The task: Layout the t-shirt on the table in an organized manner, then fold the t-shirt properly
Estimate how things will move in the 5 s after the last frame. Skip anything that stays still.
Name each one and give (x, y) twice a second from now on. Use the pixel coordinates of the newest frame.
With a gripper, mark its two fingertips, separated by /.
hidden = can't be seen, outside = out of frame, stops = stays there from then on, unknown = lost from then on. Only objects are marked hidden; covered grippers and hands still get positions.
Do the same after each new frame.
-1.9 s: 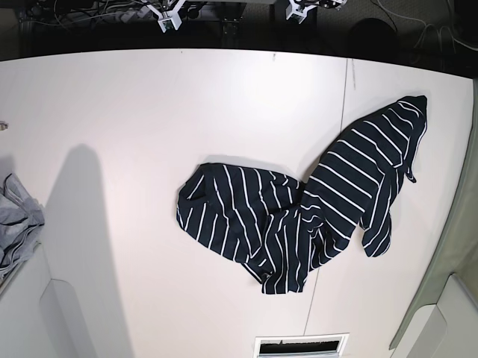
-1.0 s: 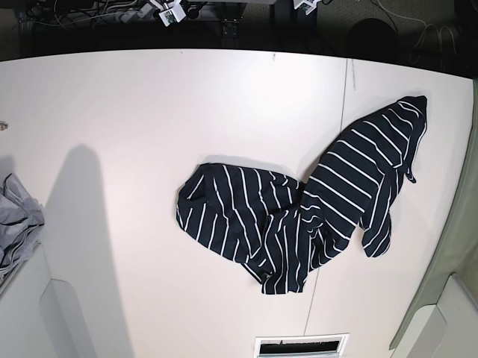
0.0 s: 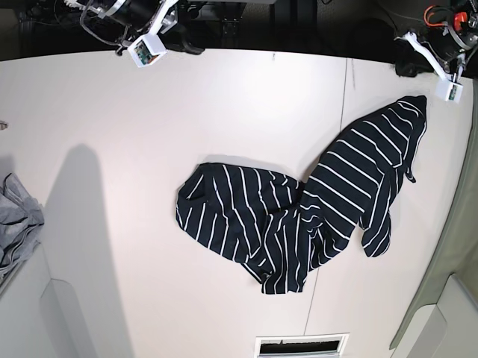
navy striped t-shirt: (310, 198) (310, 198) (311, 198) (314, 201) (311, 205) (308, 205) (310, 206) (322, 212) (325, 197) (302, 190) (271, 178)
robot's left gripper: (396, 75)/(390, 74) (417, 143)/(397, 135) (386, 175)/(364, 165) (392, 194)/(373, 188) (382, 205)/(381, 205) (383, 211)/(366, 202) (351, 201)/(347, 199) (401, 278)/(400, 277) (423, 301)/(422, 300) (386, 353)/(385, 353) (214, 336)/(214, 334)
robot's right gripper: (204, 53)/(204, 53) (199, 148)/(188, 154) (197, 223)/(179, 229) (196, 217)/(182, 221) (217, 194)/(215, 195) (218, 190)/(216, 191) (218, 190)/(216, 191) (227, 165)/(225, 165) (220, 131)/(218, 132) (212, 101)/(210, 102) (214, 89)/(213, 90)

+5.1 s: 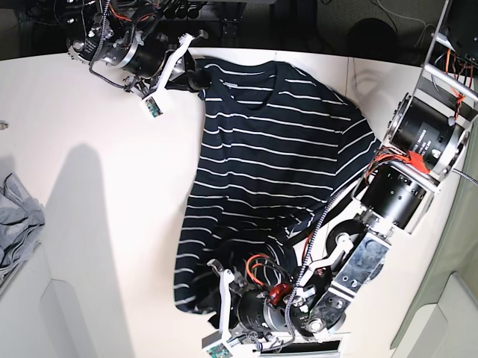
navy striped t-shirt: (263, 175) (258, 179) (258, 179) (258, 179) (257, 180) (247, 187) (223, 200) (158, 179) (151, 176) stops
robot's left gripper: (205, 323)/(195, 310) (317, 332)/(301, 317) (404, 286)/(389, 277) (400, 273)/(385, 263) (395, 269)/(380, 260) (396, 269)/(381, 260) (385, 271)/(371, 260) (351, 258)/(337, 247) (262, 181)/(250, 166) (244, 190)/(224, 171) (245, 181)/(244, 181)
robot's right gripper: (212, 91)/(210, 92) (239, 136)/(222, 146) (342, 117)/(326, 141) (342, 94)/(329, 123) (326, 129)/(326, 130) (333, 218)/(332, 219) (160, 248)/(158, 249) (28, 174)/(20, 171) (104, 189)/(74, 185) (157, 212)/(130, 217) (152, 216)/(151, 216)

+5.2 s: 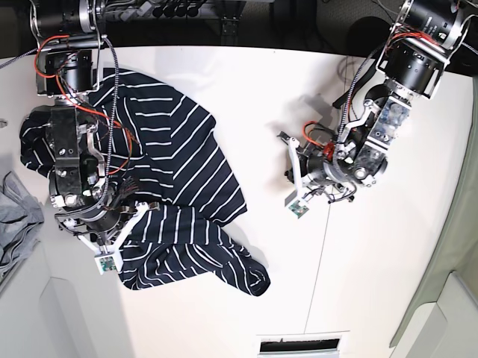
navy striped t-shirt: (146, 177) (130, 185) (128, 187) (131, 188) (199, 170) (225, 161) (225, 160) (223, 160) (216, 163) (215, 157) (203, 152)
robot's left gripper: (280, 179)/(280, 178) (289, 198)/(277, 187) (205, 199)/(182, 184) (201, 186)/(200, 185) (298, 178)/(297, 177) (322, 161)/(315, 153) (306, 178)/(295, 165) (296, 128)/(295, 127) (289, 109)/(288, 107) (279, 116)/(273, 105) (251, 104)/(245, 92)
robot's right gripper: (129, 244)/(128, 244) (96, 248)/(95, 248) (106, 232)/(105, 232) (116, 229)/(115, 229) (87, 239)/(86, 239) (91, 240)/(72, 237) (191, 220)/(172, 228) (150, 264)/(149, 265) (135, 271)/(104, 270) (174, 210)/(146, 214) (188, 151)/(188, 151)

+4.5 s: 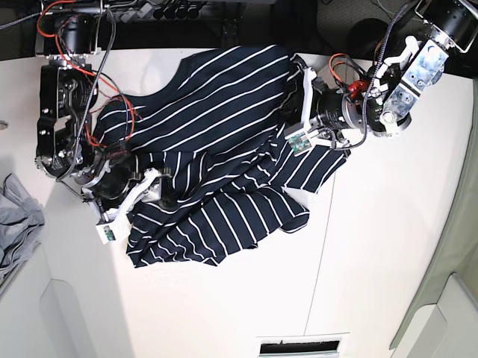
navy striped t-shirt: (215, 157) (203, 152) (193, 148) (193, 148) (193, 148) (187, 147) (181, 146) (193, 159) (204, 172) (201, 174) (190, 170)
robot's left gripper: (279, 116)/(273, 105) (251, 104)/(245, 92) (274, 182)/(266, 172) (266, 238)/(248, 217) (268, 243)/(268, 242) (276, 241)/(267, 226) (259, 210)/(258, 208) (284, 240)/(283, 239) (348, 317)/(348, 316) (380, 325)/(379, 324) (378, 278)/(370, 266)
robot's right gripper: (174, 210)/(146, 214) (188, 151)/(188, 151) (131, 157)/(131, 157) (215, 154)/(215, 154) (228, 105)/(228, 105) (201, 95)/(201, 95) (202, 94)/(202, 94) (202, 93)/(202, 93) (180, 77)/(180, 78) (94, 98)/(94, 98) (83, 117)/(83, 117)

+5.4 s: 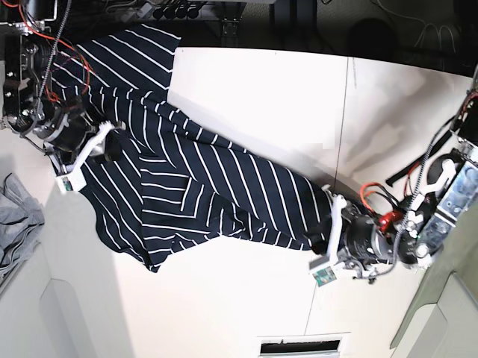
navy striped t-shirt: (190, 170) (188, 169) (188, 169) (187, 169) (187, 173) (188, 177) (188, 177) (187, 177) (177, 177) (167, 177) (167, 177)
robot's left gripper: (307, 243)/(299, 228) (286, 157)/(279, 142) (276, 167)/(268, 152) (267, 169)/(259, 153) (277, 137)/(270, 122) (302, 181)/(292, 168) (346, 192)/(325, 179) (317, 220)/(295, 212) (257, 237)/(234, 227) (228, 210)/(227, 210) (288, 249)/(287, 248)
robot's right gripper: (120, 164)/(109, 166) (147, 182)/(133, 181) (165, 184)/(156, 183) (167, 221)/(166, 221) (168, 327)/(138, 326) (180, 208)/(150, 211) (143, 149)/(114, 150) (145, 148)/(117, 149) (162, 146)/(134, 146) (165, 144)/(137, 144) (156, 153)/(127, 154)

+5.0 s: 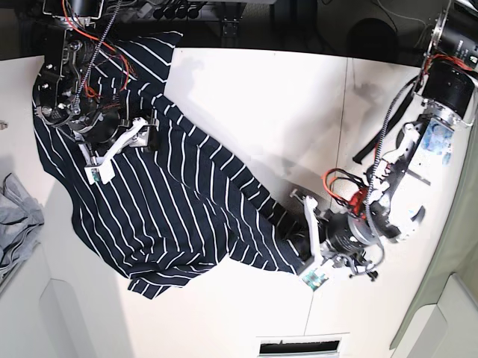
navy striped t-shirt: (167, 177) (167, 177) (167, 177) (171, 178) (180, 179) (199, 175) (204, 173) stops
robot's left gripper: (288, 249)/(287, 248) (268, 238)/(268, 238) (258, 167)/(242, 155) (248, 182)/(231, 171) (237, 184)/(237, 184) (274, 233)/(273, 233) (180, 171)/(170, 155) (285, 191)/(273, 179) (286, 147)/(273, 138) (259, 151)/(258, 150) (331, 201)/(329, 201)
robot's right gripper: (156, 153)/(127, 154) (159, 161)/(131, 161) (158, 177)/(129, 177) (159, 173)/(130, 173) (159, 171)/(130, 172) (155, 172)/(126, 173) (158, 165)/(130, 163) stops

